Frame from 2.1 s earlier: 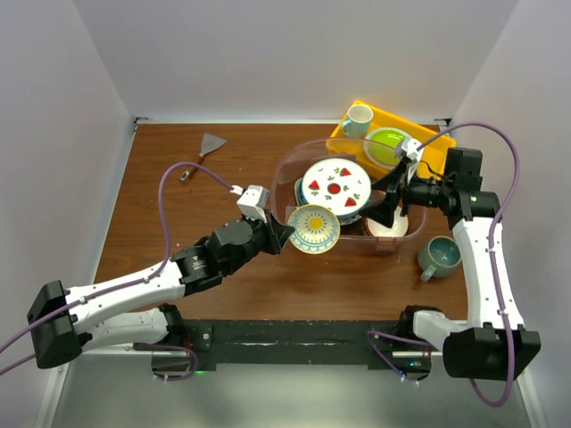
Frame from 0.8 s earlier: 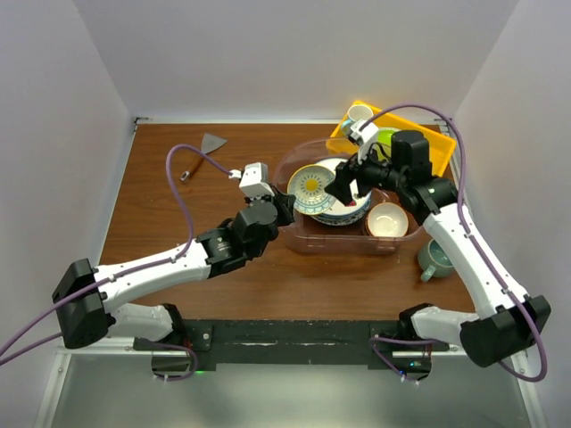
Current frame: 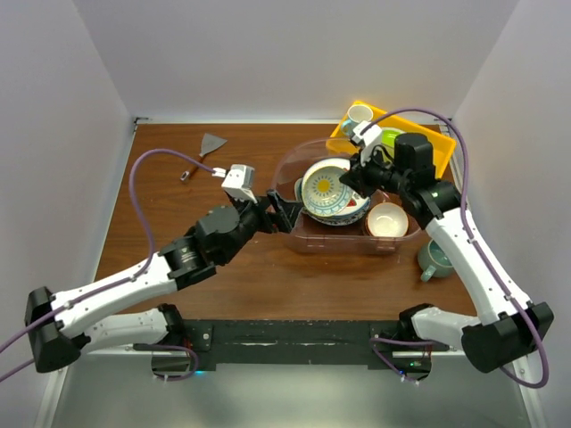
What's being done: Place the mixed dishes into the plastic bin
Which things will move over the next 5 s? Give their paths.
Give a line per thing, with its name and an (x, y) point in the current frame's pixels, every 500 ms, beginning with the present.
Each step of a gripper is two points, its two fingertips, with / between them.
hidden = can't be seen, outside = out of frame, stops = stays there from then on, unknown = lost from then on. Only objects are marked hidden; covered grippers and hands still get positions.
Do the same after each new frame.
patterned bowl with yellow centre: (327, 191) (347, 201) (367, 211) (376, 215) (378, 215) (383, 213) (386, 219) stops
robot's left gripper: (273, 198)/(302, 202) (248, 203)/(280, 218) (233, 206)/(265, 223) (228, 205)/(260, 221) stops
robot's right gripper: (343, 176)/(343, 176) (361, 192)/(361, 192) (382, 198)/(382, 198) (387, 198)/(387, 198) (386, 198)/(387, 197) (395, 198)/(395, 198) (397, 208)/(397, 208) (396, 210)/(400, 205) (394, 209)/(404, 197) (391, 205)/(406, 187) (396, 202)/(414, 182)

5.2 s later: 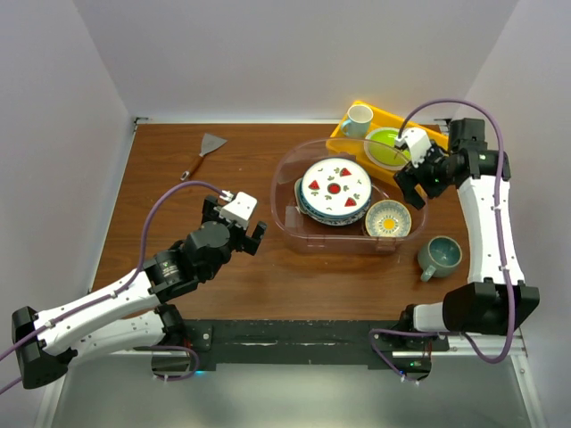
teal mug: (439, 258) (439, 258) (439, 258) (439, 258) (439, 258) (440, 257) (441, 256) (444, 252) (454, 229) (463, 194) (407, 186)
robot's right gripper: (407, 200)/(427, 179) (426, 206)/(448, 186) (441, 214)/(463, 193) (447, 220)/(469, 198) (448, 231)/(469, 209) (445, 247)/(464, 229) (450, 251)/(461, 242) (455, 245)/(457, 244) (471, 220)/(472, 219) (481, 178)/(482, 177) (414, 169)/(415, 167)

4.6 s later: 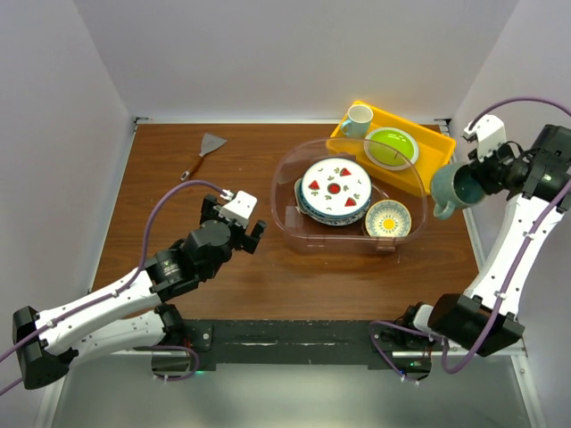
teal mug: (458, 188) (394, 186) (353, 189) (341, 186) stops
robot's left gripper: (226, 206)/(257, 223) (225, 206)/(257, 222) (223, 205)/(255, 221) (223, 206)/(254, 222) (222, 206)/(254, 222) (222, 206)/(254, 222) (222, 206)/(254, 222) (222, 206)/(254, 222) (222, 206)/(254, 222) (214, 202)/(247, 215) (178, 184)/(211, 184)
robot's right gripper: (474, 173)/(476, 171) (402, 169)/(403, 168) (361, 172)/(362, 171) (350, 175)/(351, 173) (349, 172)/(350, 170) (345, 171)/(349, 165) (342, 170)/(352, 156) (344, 170)/(359, 152) (363, 166)/(385, 145) (395, 167)/(427, 151) (410, 158)/(444, 151)

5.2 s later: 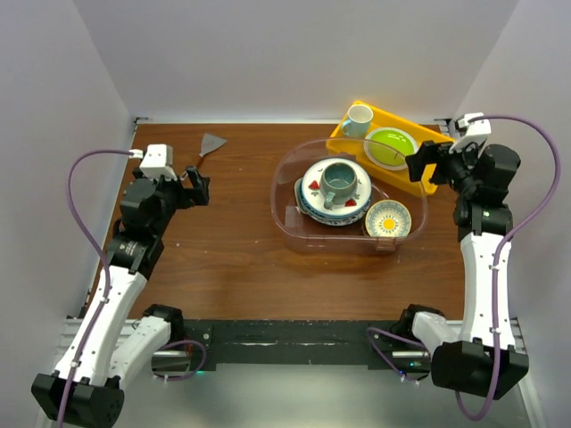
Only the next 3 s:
robot's left gripper: (174, 178)/(208, 178) (165, 172)/(200, 173) (163, 172)/(199, 172) stops
robot's right gripper: (408, 157)/(442, 152) (416, 145)/(450, 147) (421, 141)/(456, 143) stops

